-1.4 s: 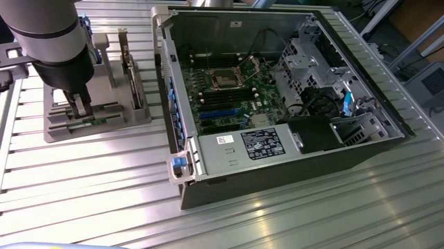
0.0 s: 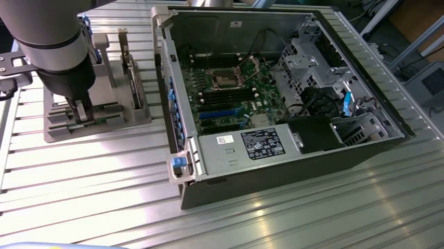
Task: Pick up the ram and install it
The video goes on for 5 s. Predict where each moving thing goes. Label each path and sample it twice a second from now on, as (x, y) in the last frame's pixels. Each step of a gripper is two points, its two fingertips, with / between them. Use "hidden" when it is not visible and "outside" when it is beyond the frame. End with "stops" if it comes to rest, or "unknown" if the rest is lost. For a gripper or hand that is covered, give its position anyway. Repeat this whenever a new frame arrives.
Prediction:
green RAM stick: (85, 122) (85, 122) (85, 122) (85, 122) (85, 122) (85, 122) (85, 122) (84, 120) (83, 118) (82, 116) (81, 114)
gripper: (87, 115)/(89, 123) (88, 117)/(90, 125) (88, 117)/(90, 124) (89, 120)/(89, 121) (89, 120)/(89, 121) (89, 120)/(89, 121) (88, 120)/(89, 121) (87, 118)/(88, 119) (86, 115)/(87, 117) (85, 113)/(85, 114) (84, 111)/(84, 113)

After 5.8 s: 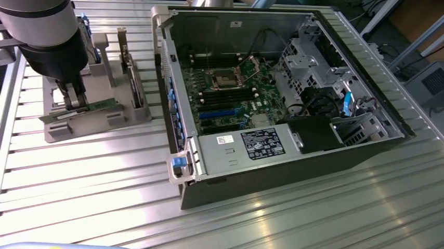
green RAM stick: (78, 111) (77, 109) (76, 107) (74, 105) (73, 103) (72, 101) (70, 99) (69, 96) (67, 95) (66, 92) (65, 91)
gripper: (81, 106)/(82, 108) (80, 104)/(81, 106) (79, 102)/(80, 104) (78, 100)/(79, 102) (77, 98)/(77, 99) (76, 96)/(76, 97) (75, 94)/(75, 95) (74, 92)/(74, 93) (73, 90)/(73, 91) (72, 88)/(72, 89) (71, 86)/(71, 87)

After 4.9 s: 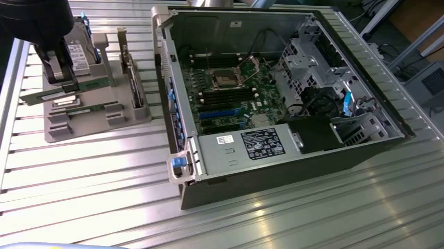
green RAM stick: (65, 91) (64, 89) (63, 87) (62, 85) (60, 82) (58, 79) (56, 76) (54, 73) (52, 70) (50, 67) (49, 64)
gripper: (71, 86)/(71, 88) (70, 84)/(70, 86) (68, 81)/(69, 83) (67, 80)/(68, 81) (66, 76)/(66, 78) (64, 74)/(65, 75) (63, 71)/(63, 73) (61, 68)/(61, 69) (59, 64)/(59, 65) (57, 60)/(58, 62) (55, 57)/(56, 59)

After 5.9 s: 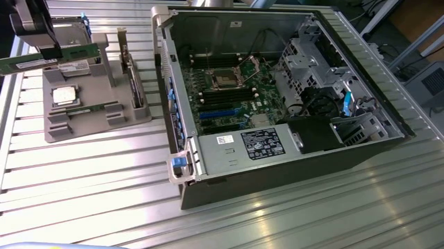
green RAM stick: (46, 59) (44, 57) (43, 54) (44, 52) (50, 50) (56, 50) (63, 50) (69, 50) (74, 49) (78, 49) (83, 48)
gripper: (53, 52)/(53, 53) (51, 49)/(52, 51) (50, 47)/(50, 48) (49, 44)/(49, 46) (54, 43)/(54, 44) (62, 42)/(63, 44) (69, 42)/(70, 44) (75, 42)/(75, 44) (80, 42)/(80, 44) (85, 42)/(86, 44) (89, 42)/(89, 43)

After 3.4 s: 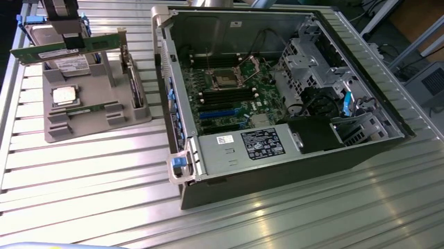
green RAM stick: (68, 50) (73, 49) (77, 49) (82, 48) (88, 48) (93, 48) (98, 48) (103, 48) (109, 48) (115, 48) (121, 47)
gripper: (74, 42)/(74, 44) (79, 42)/(80, 44) (84, 42)/(85, 44) (88, 42)/(88, 43) (93, 42)/(94, 43) (99, 41)/(99, 43) (103, 41)/(104, 43) (109, 41)/(109, 43) (115, 41)/(116, 43) (120, 41)/(120, 43) (124, 41)/(125, 42)

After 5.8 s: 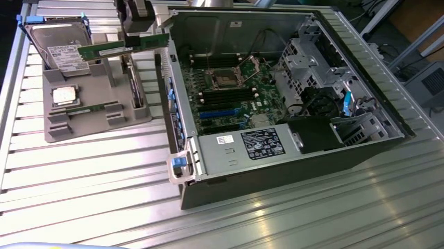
green RAM stick: (125, 47) (131, 47) (136, 47) (142, 46) (148, 46) (154, 46) (160, 46) (167, 46) (171, 46) (175, 46) (178, 46)
gripper: (130, 41)/(130, 42) (135, 40)/(136, 42) (140, 40)/(141, 42) (145, 40)/(146, 42) (150, 40)/(151, 42) (156, 40)/(157, 42) (162, 40)/(163, 41) (167, 40)/(168, 41) (174, 39)/(174, 41) (179, 39)/(180, 41) (182, 39)/(183, 41)

